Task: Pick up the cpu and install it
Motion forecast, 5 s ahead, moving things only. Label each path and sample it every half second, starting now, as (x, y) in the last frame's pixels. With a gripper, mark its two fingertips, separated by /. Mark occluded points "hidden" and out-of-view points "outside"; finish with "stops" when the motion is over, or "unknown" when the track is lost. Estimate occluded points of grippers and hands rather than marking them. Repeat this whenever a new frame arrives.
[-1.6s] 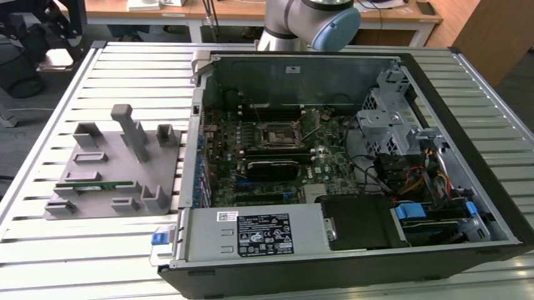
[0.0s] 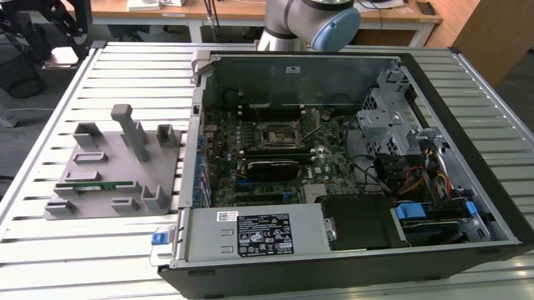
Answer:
silver square CPU: (63, 57) (65, 56) (67, 55) (68, 55) (70, 54) (72, 54) (73, 54) (75, 53) (77, 53) stops
gripper: (86, 62)/(55, 63) (88, 62)/(57, 62) (89, 61)/(58, 62) (91, 61)/(60, 61) (92, 60)/(62, 61) (94, 60)/(63, 60) (96, 60)/(65, 60) (97, 59)/(67, 60) (99, 59)/(68, 60) stops

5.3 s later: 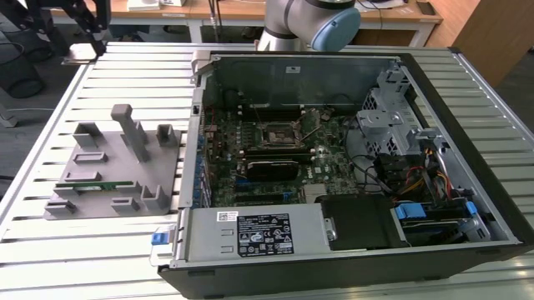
silver square CPU: (81, 52) (83, 52) (85, 52) (87, 51) (89, 51) (90, 51) (92, 51) (94, 51) (96, 51) stops
gripper: (103, 58)/(72, 59) (104, 58)/(74, 58) (106, 58)/(76, 58) (107, 57)/(77, 58) (109, 57)/(79, 58) (111, 57)/(81, 57) (113, 57)/(83, 57) (115, 56)/(85, 57) (117, 56)/(87, 57) stops

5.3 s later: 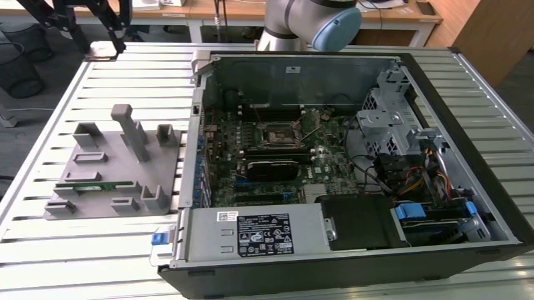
silver square CPU: (102, 50) (104, 50) (106, 50) (108, 49) (111, 49) (113, 49) (115, 49) (117, 49) (120, 49) (123, 49) (126, 49)
gripper: (122, 56)/(92, 56) (124, 55)/(95, 56) (127, 55)/(97, 56) (129, 55)/(99, 56) (130, 55)/(101, 55) (132, 55)/(103, 55) (134, 55)/(105, 55) (137, 55)/(108, 55) (139, 55)/(110, 55) (142, 55)/(113, 55) (145, 54)/(116, 55)

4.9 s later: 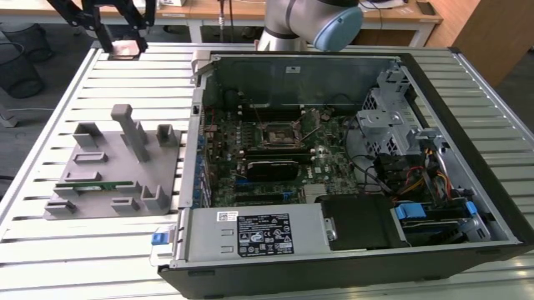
silver square CPU: (125, 49) (128, 49) (131, 49) (134, 49) (138, 49) (141, 49) (144, 49) (147, 49) (151, 49) (154, 49) (157, 49)
gripper: (144, 54)/(115, 55) (147, 54)/(118, 55) (150, 54)/(121, 55) (153, 54)/(124, 55) (157, 54)/(128, 55) (160, 54)/(131, 55) (163, 54)/(134, 55) (166, 54)/(137, 55) (169, 54)/(140, 55) (172, 54)/(143, 55) (175, 54)/(146, 55)

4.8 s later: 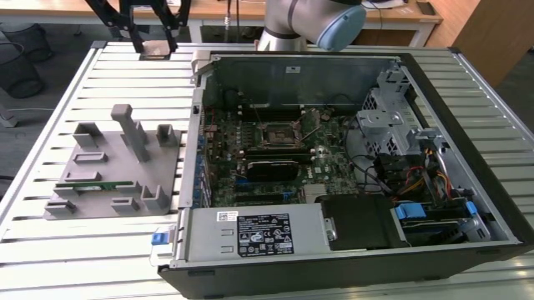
silver square CPU: (155, 49) (159, 49) (161, 49) (164, 49) (167, 49) (170, 49) (174, 49) (178, 49) (183, 49) (187, 49) (191, 49)
gripper: (173, 54)/(145, 55) (176, 54)/(148, 55) (179, 54)/(151, 55) (182, 54)/(154, 55) (185, 54)/(157, 55) (188, 54)/(159, 55) (191, 54)/(163, 55) (195, 54)/(167, 55) (200, 55)/(172, 55) (204, 55)/(176, 55) (207, 55)/(180, 55)

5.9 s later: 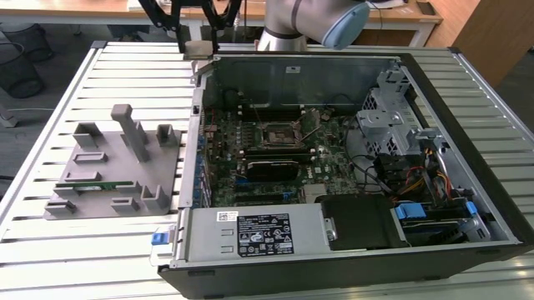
silver square CPU: (199, 49) (204, 49) (209, 49) (214, 49) (223, 49) (235, 49) (250, 49) (263, 50) (272, 51) (279, 51) (286, 52)
gripper: (215, 55)/(187, 55) (219, 55)/(191, 55) (224, 55)/(197, 55) (229, 55)/(202, 55) (237, 55)/(210, 55) (250, 55)/(223, 55) (263, 54)/(237, 55) (275, 55)/(249, 55) (285, 56)/(259, 56) (293, 57)/(267, 57) (298, 57)/(273, 58)

